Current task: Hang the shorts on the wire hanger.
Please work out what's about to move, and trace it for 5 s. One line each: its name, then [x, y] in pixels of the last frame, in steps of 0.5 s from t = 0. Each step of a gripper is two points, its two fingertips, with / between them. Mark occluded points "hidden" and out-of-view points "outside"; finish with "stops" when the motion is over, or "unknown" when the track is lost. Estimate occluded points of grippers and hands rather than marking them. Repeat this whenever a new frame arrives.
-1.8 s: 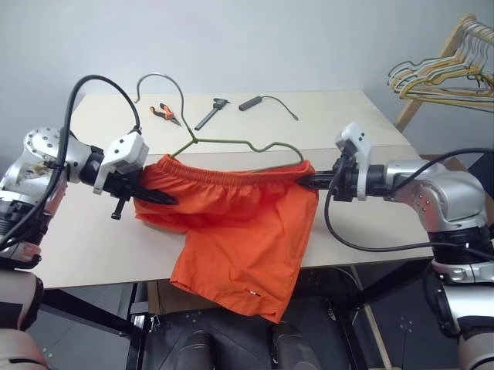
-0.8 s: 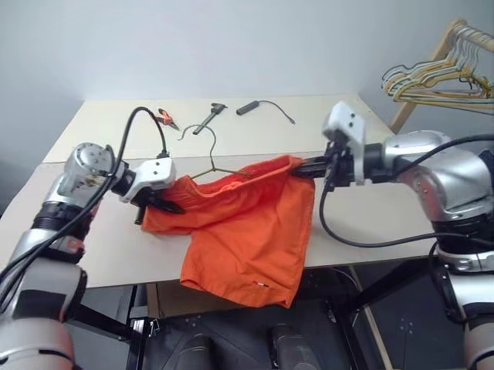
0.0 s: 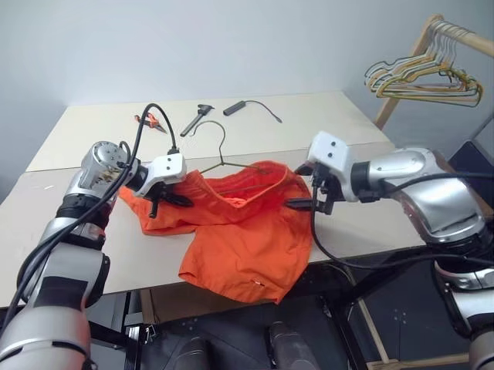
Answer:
olive green wire hanger: [222, 172] [222, 172] [222, 174] [223, 176] [225, 176] [227, 174] [231, 171] [237, 173] [242, 178] [243, 173] [241, 162]
left gripper: [194, 205]/[191, 200] [192, 205]/[190, 200] [191, 206]/[189, 201] [187, 207]/[185, 199] [170, 211]/[167, 188] [165, 210]/[160, 187] [160, 200]/[157, 191] [148, 192]/[146, 188] [143, 189]/[142, 185] [163, 188]/[160, 174] [198, 187]/[193, 157]
right gripper: [283, 203]/[293, 172] [275, 161]/[286, 126] [238, 170]/[245, 151] [217, 173]/[219, 169] [218, 172]/[220, 168] [220, 171]/[222, 167] [224, 168]/[226, 164] [230, 170]/[232, 166] [237, 173]/[239, 170] [238, 169]/[240, 165] [236, 159]/[238, 155]

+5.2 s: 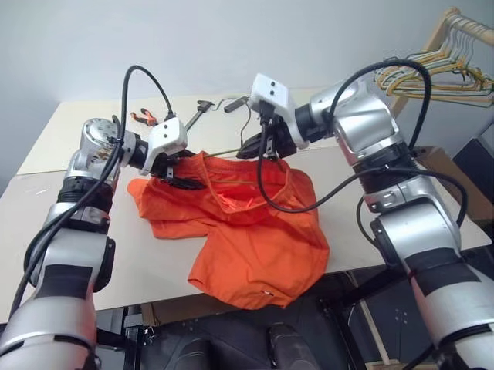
orange shorts: [242, 225] [244, 224] [246, 224] [244, 222] [243, 223] [243, 226] [263, 228] [335, 214] [387, 219] [430, 230] [465, 241]
olive green wire hanger: [241, 158] [240, 157] [239, 156] [239, 156] [239, 158] [242, 163] [280, 170] [391, 153] hidden hidden hidden
left gripper: [205, 187]/[198, 156] [203, 184]/[198, 165] [201, 182]/[198, 175] [201, 182]/[198, 177] [200, 184]/[197, 180] [201, 187]/[198, 183] [208, 156]/[201, 120] [235, 117]/[221, 93] [239, 106]/[223, 84] [247, 99]/[230, 78] [254, 93]/[236, 72]
right gripper: [236, 156]/[239, 152] [264, 154]/[270, 138] [292, 153]/[302, 124] [297, 193]/[301, 163] [286, 183]/[287, 174] [286, 189]/[288, 184] [313, 214]/[315, 210] [392, 209]/[394, 205] outside outside outside

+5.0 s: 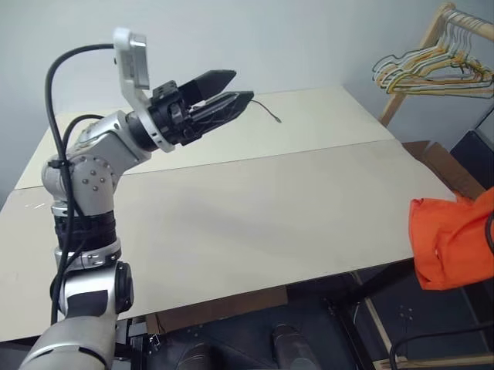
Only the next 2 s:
left gripper: [254, 93]/[236, 72] [261, 105]/[246, 79] [260, 103]/[244, 78] [236, 121]/[220, 94] [216, 150]/[199, 117]

